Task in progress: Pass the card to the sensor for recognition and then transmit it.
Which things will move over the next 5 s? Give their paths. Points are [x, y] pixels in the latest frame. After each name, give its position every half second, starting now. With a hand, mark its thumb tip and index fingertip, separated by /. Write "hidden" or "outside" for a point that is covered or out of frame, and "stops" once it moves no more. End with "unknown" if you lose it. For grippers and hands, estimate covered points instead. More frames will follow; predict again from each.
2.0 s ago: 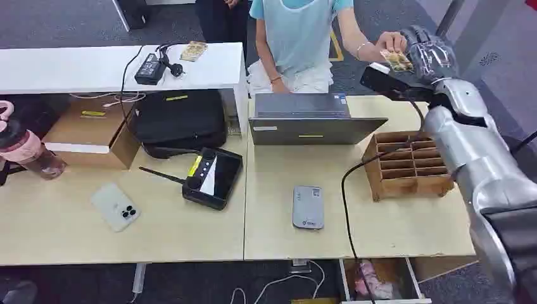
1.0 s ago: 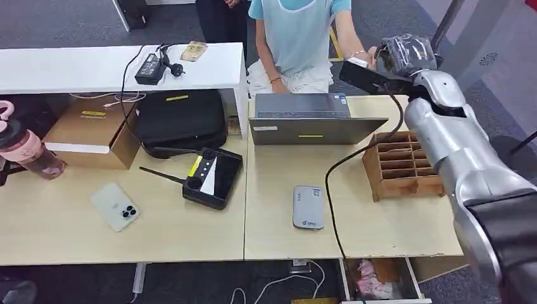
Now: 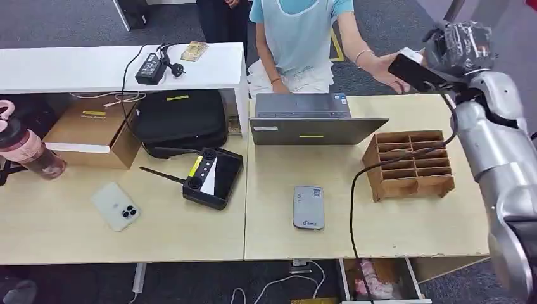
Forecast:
yellow printed card: hidden hidden [505, 105] [480, 132] [434, 150] [391, 171] [366, 181] [352, 185] [342, 188] [335, 198] [327, 202]
robot hand: [428, 50]/[423, 39] [479, 79]/[480, 67] [517, 107]/[522, 95] [493, 131]/[496, 119] [448, 143]/[442, 133] [403, 163]/[397, 154] [376, 173]/[371, 165] [362, 177]/[357, 168] [353, 179]/[347, 171] [345, 189]/[339, 181] [336, 193]/[331, 184]
seated person's right hand (as seen in the image): [406, 60]/[422, 57] [374, 65]/[379, 69] [341, 73]/[339, 82] [310, 89]/[314, 95] [306, 88]/[310, 95] stops

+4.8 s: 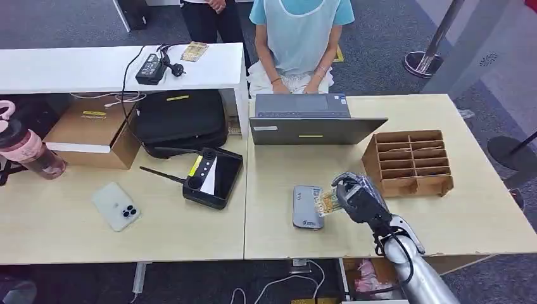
yellow printed card: [330, 202] [323, 202] [321, 202] [322, 204] [324, 206] [325, 206] [324, 201] [324, 196] [328, 186] [342, 168] [361, 135]
robot hand: [339, 193]/[334, 184] [332, 192]/[327, 184] [330, 192]/[325, 185] [331, 195]/[326, 187] [333, 198]/[328, 190] [334, 198]/[329, 190] [333, 193]/[328, 185] [333, 188]/[328, 180] [339, 178]/[334, 170] [356, 162]/[351, 152] [378, 130]/[372, 119]

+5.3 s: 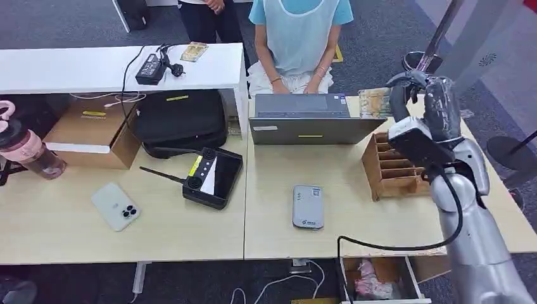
yellow printed card: [377, 102] [368, 57] [334, 58] [321, 63] hidden hidden [319, 49] [223, 27] [204, 44] [197, 51] [197, 51]
robot hand: [394, 97]/[388, 86] [375, 52]/[368, 42] [337, 51]/[332, 42] [327, 56]/[322, 46] [343, 57]/[339, 46] [355, 56]/[350, 42] [358, 60]/[354, 31] [380, 54]/[379, 10] [424, 38]/[433, 3] outside outside
seated person's right hand (as seen in the image): [305, 88]/[308, 95] [345, 66]/[341, 72] [319, 63]/[318, 71] [302, 66]/[293, 73] [331, 65]/[327, 74] [346, 57]/[348, 67] [318, 47]/[323, 52] [231, 22]/[225, 18] [222, 28]/[215, 22] [259, 48]/[256, 44] [306, 88]/[309, 95]

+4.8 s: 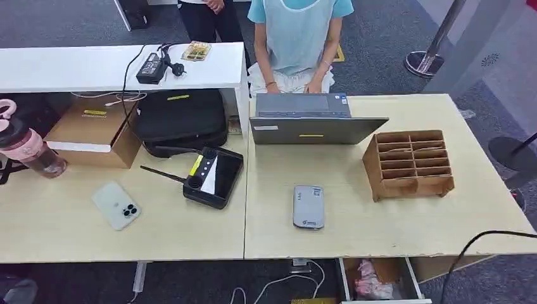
robot hand: outside outside [454, 199]/[449, 153] [460, 193]/[454, 147] [451, 190]/[445, 149] [435, 187]/[431, 150] [424, 180]/[422, 146] [422, 178]/[421, 145] [430, 181]/[429, 147] [439, 185]/[438, 150] [440, 184]/[440, 151]

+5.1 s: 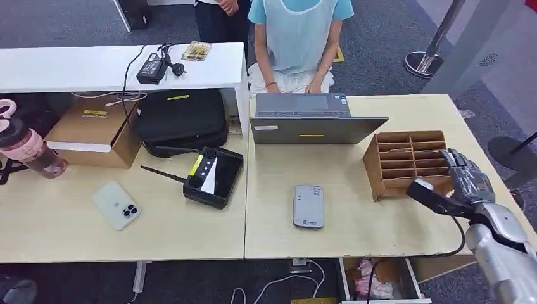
wooden slotted card organizer: [409, 165] [409, 165] [409, 165] [410, 170] [414, 177] [414, 177] [411, 181] [407, 183] [406, 183] [407, 176] [409, 158]
robot hand: [441, 184]/[441, 150] [441, 184]/[441, 151] [440, 183]/[441, 151] [436, 172]/[439, 159] [433, 169]/[437, 157] [430, 167]/[434, 154] [432, 164]/[434, 154] [432, 161]/[431, 150] [439, 150]/[437, 140] [475, 141]/[475, 130] [522, 151]/[527, 138]
seated person's right hand (as seen in the image): [306, 88]/[310, 95] [306, 88]/[310, 95] [306, 88]/[310, 95] [306, 88]/[310, 95] [306, 88]/[310, 95] [306, 88]/[310, 95] [306, 88]/[310, 95] [315, 82]/[319, 89] [354, 98]/[360, 106] [395, 131]/[404, 139] [396, 122]/[409, 128]

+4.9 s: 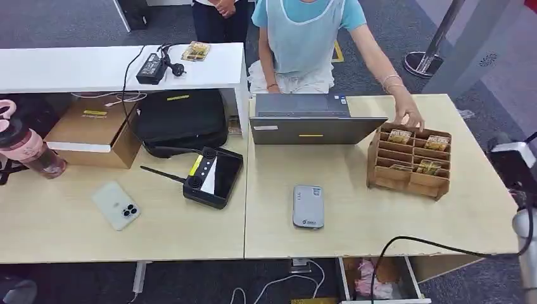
wooden slotted card organizer: [409, 160] [409, 148] [410, 143] stops
robot hand: [522, 151]/[527, 138] outside outside outside [520, 149]/[519, 111] [515, 147]/[512, 110] [506, 147]/[503, 111] [498, 155]/[494, 121] [488, 158]/[482, 127] [451, 153]/[448, 123] [443, 153]/[440, 124]
seated person's right hand (as seen in the image): [397, 123]/[410, 129] [393, 116]/[405, 120] [405, 120]/[413, 125] [428, 131]/[429, 138] [448, 140]/[444, 150] [447, 127]/[442, 133] [454, 117]/[460, 131] [307, 78]/[309, 85] [292, 90]/[295, 96] stops

